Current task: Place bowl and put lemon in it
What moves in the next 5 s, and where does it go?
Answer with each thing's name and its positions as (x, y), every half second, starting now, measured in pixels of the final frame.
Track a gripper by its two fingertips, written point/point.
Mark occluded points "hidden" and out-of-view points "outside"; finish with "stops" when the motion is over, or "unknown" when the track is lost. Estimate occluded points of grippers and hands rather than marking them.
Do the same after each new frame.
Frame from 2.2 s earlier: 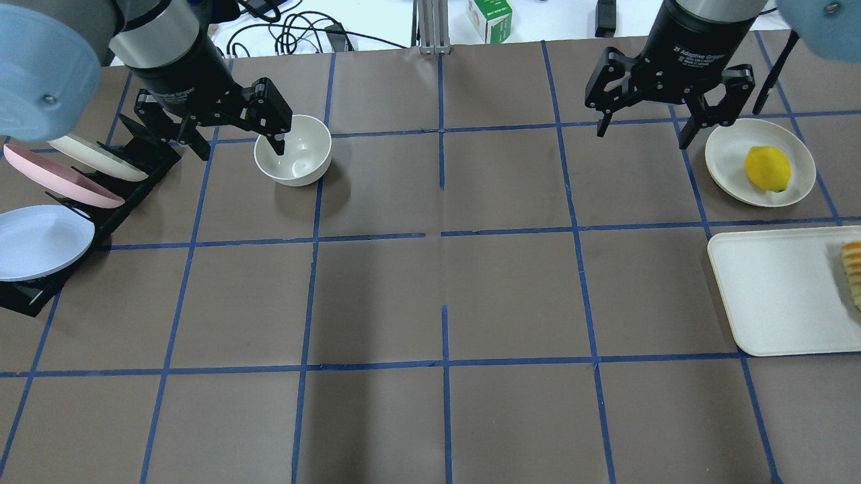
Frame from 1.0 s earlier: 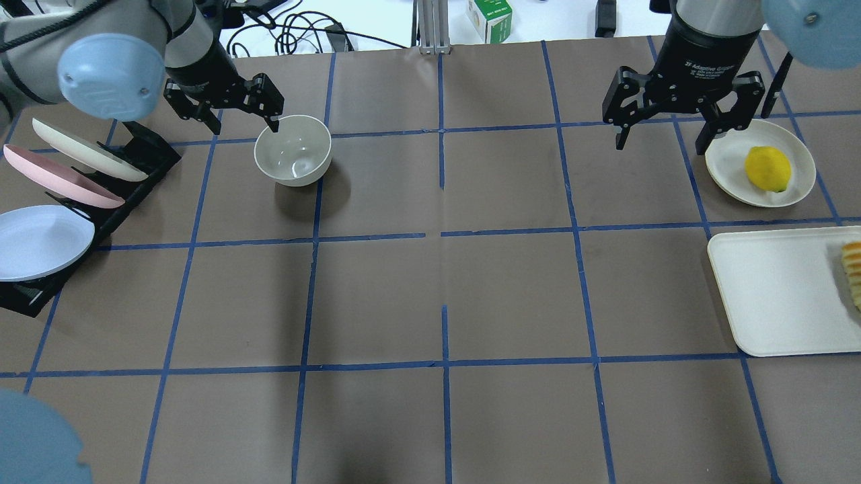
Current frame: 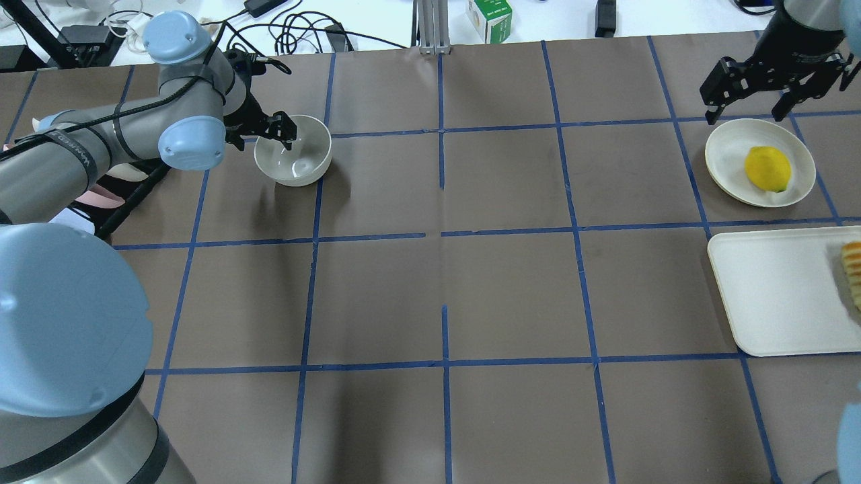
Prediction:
white bowl: (293, 149) (293, 149) (295, 148) (297, 146) (310, 142) (328, 138) (385, 162) (447, 193) (445, 208) (438, 217) (433, 222)
yellow lemon: (768, 168) (768, 168) (768, 168) (768, 168) (770, 168) (772, 167) (775, 154) (774, 139) (730, 126) (688, 122) (636, 123)
robot's left gripper: (245, 146)/(288, 145) (243, 158)/(284, 156) (246, 154)/(281, 150) (264, 154)/(276, 152) (273, 149)/(273, 149) (285, 146)/(285, 146) (349, 168)/(349, 168) (410, 204)/(410, 204) (409, 218)/(409, 218) (402, 229)/(402, 229) (383, 219)/(410, 214)
robot's right gripper: (710, 120)/(772, 117) (755, 127)/(809, 117) (749, 140)/(792, 120) (755, 153)/(794, 132) (756, 168)/(792, 149) (755, 173)/(786, 157) (774, 154)/(803, 142) (759, 138)/(793, 130) (712, 125)/(750, 120) (665, 119)/(703, 116) (618, 118)/(658, 118)

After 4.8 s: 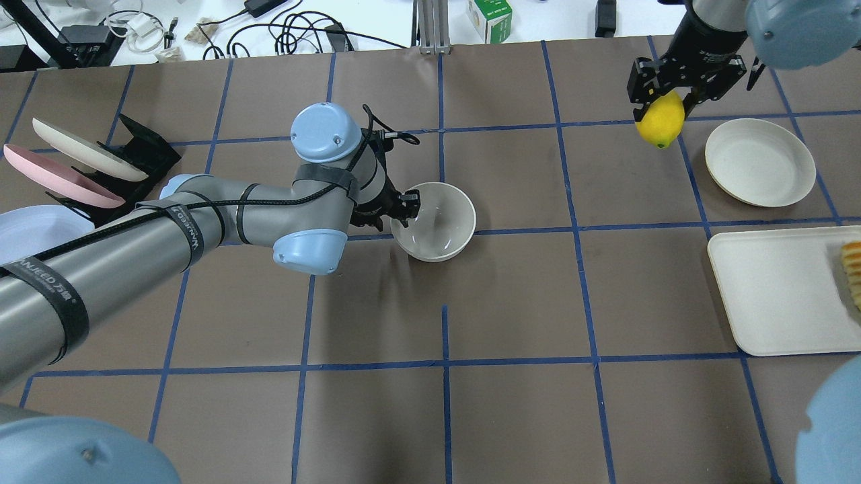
yellow lemon: (661, 120) (590, 128) (532, 146) (463, 172) (438, 186) (433, 201) (430, 216) (430, 220) stops
robot's left gripper: (389, 225)/(400, 224) (358, 202)/(406, 191) (273, 186)/(332, 178) (215, 174)/(282, 169) (199, 170)/(266, 167) stops
robot's right gripper: (639, 117)/(678, 116) (571, 124)/(611, 127) (509, 145)/(547, 149) (441, 171)/(477, 174) (422, 183)/(456, 185) (414, 200)/(447, 202) (418, 221)/(451, 222) (415, 214)/(460, 215) (437, 181)/(488, 185) (540, 139)/(598, 144) (603, 141)/(675, 145)

